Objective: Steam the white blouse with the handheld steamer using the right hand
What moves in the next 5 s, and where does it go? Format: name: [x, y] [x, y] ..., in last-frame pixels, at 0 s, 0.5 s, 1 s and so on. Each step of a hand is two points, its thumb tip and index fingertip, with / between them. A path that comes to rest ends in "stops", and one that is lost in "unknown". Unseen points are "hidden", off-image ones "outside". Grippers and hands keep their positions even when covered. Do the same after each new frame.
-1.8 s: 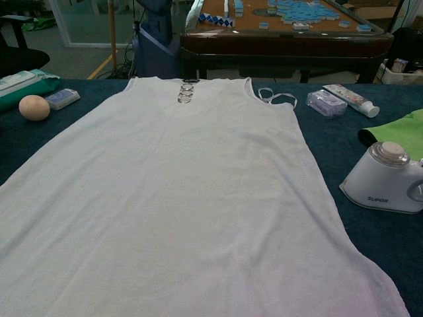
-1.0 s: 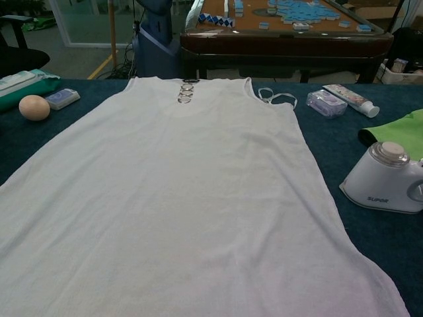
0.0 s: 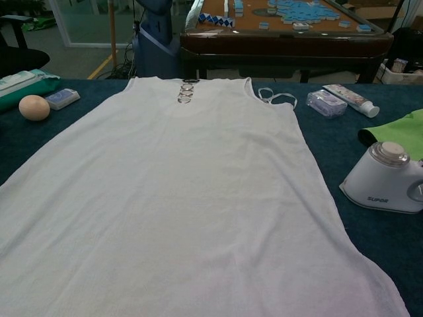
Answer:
white handheld steamer: [405, 182] [405, 182] [405, 182] [405, 182] [403, 181] [399, 170] [373, 136] [322, 109] [252, 128] [225, 161] [204, 185]
left robot hand: outside outside outside outside outside outside outside [0, 204]/[31, 201] [0, 233]/[41, 233] [0, 239]/[44, 239] [0, 239]/[43, 239]
right robot hand: outside outside [422, 189]/[419, 158] [422, 189]/[412, 158] [422, 188]/[410, 157] [418, 178]/[409, 145] [392, 146]/[384, 112] [343, 118]/[333, 84] [269, 133]/[257, 103] [240, 161]/[229, 135] [221, 182]/[208, 157]

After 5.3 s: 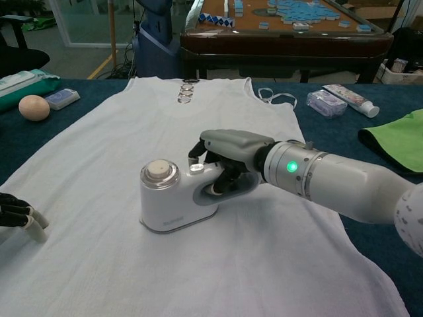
white handheld steamer: [190, 193] [184, 198] [206, 189] [183, 209] [180, 198] [188, 179] [191, 195] [207, 214] [246, 196] [334, 127] [421, 159]
left robot hand: [0, 239]/[42, 240] [0, 240]/[43, 241] [0, 240]/[44, 241] [0, 240]/[44, 241] [0, 241]/[45, 241] [0, 241]/[44, 242] [0, 242]/[45, 243] [0, 242]/[45, 243] [0, 235]/[45, 235] [0, 199]/[42, 195] outside
right robot hand: [208, 190]/[193, 164] [201, 194]/[186, 168] [223, 186]/[207, 160] [203, 203]/[184, 177] [198, 193]/[181, 169] [205, 176]/[189, 151] [210, 190]/[191, 167] [229, 206]/[206, 182] [266, 192]/[243, 165] [356, 131]/[332, 94] outside

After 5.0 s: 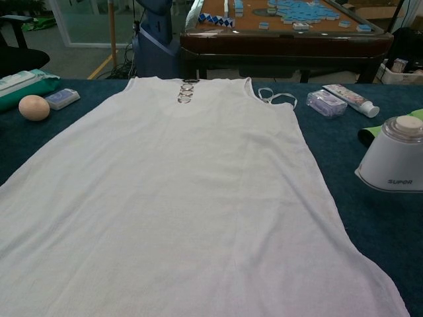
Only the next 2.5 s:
white handheld steamer: [421, 159] [418, 185] [422, 196] stops

